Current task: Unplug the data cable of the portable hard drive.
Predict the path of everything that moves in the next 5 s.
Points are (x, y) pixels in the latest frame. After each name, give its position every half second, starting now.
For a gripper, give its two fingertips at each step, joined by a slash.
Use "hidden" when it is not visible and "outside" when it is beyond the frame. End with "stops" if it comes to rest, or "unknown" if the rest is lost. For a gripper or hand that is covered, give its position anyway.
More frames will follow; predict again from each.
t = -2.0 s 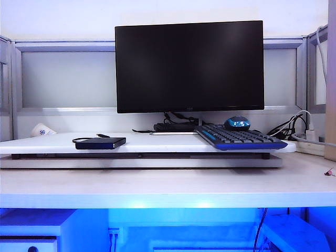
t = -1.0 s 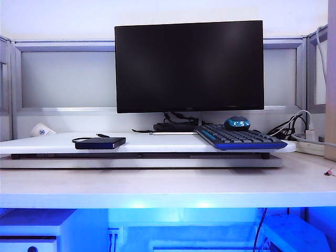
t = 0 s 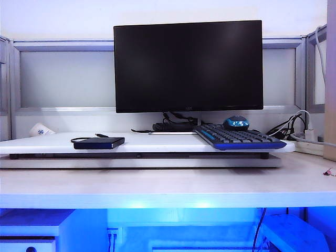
black portable hard drive: (100, 143) (100, 143) (100, 143) (100, 143) (100, 143) (100, 143) (102, 139) (109, 128) (117, 104) (122, 82) (123, 79)
black data cable: (89, 139) (89, 139) (89, 139) (89, 139) (89, 139) (89, 139) (90, 138) (101, 136) (112, 126) (119, 109) (124, 105)
robot's left gripper: outside outside (41, 78)/(48, 32) (76, 144)/(86, 100) (84, 150)/(94, 111) (88, 160)/(99, 124) (98, 151)/(102, 140) (107, 137)/(108, 134) (113, 103)/(114, 100) (117, 87)/(117, 83) (118, 84)/(118, 81)
robot's right gripper: outside outside outside/(305, 14) (237, 21)/(266, 45) (203, 31)/(228, 54) (193, 42)/(217, 63) (183, 45)/(207, 65) (156, 38)/(176, 62) (149, 37)/(166, 64) (138, 43)/(149, 71) (127, 44)/(135, 67)

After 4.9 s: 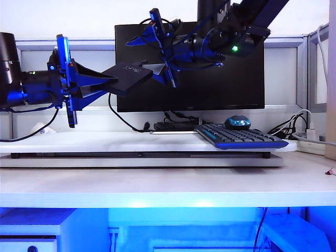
black portable hard drive: (123, 79) (124, 80) (124, 82) (112, 97) (95, 116) (78, 134) (75, 138) stops
black data cable: (121, 105) (132, 106) (144, 107) (159, 117) (166, 126) (173, 134) stops
robot's left gripper: (118, 84)/(118, 81) (117, 85)/(117, 81) (121, 86)/(120, 83) (90, 127)/(92, 124) (67, 132)/(69, 130) (57, 126)/(79, 116) (40, 135)/(71, 134) (39, 68)/(69, 66) (24, 3)/outside outside outside
robot's right gripper: (127, 43)/(136, 66) (135, 63)/(136, 64) (146, 68)/(146, 70) (162, 87)/(167, 94) (152, 92)/(161, 106) (149, 90)/(158, 105) (151, 96)/(170, 110) (168, 47)/(190, 56) outside/(224, 4) outside outside

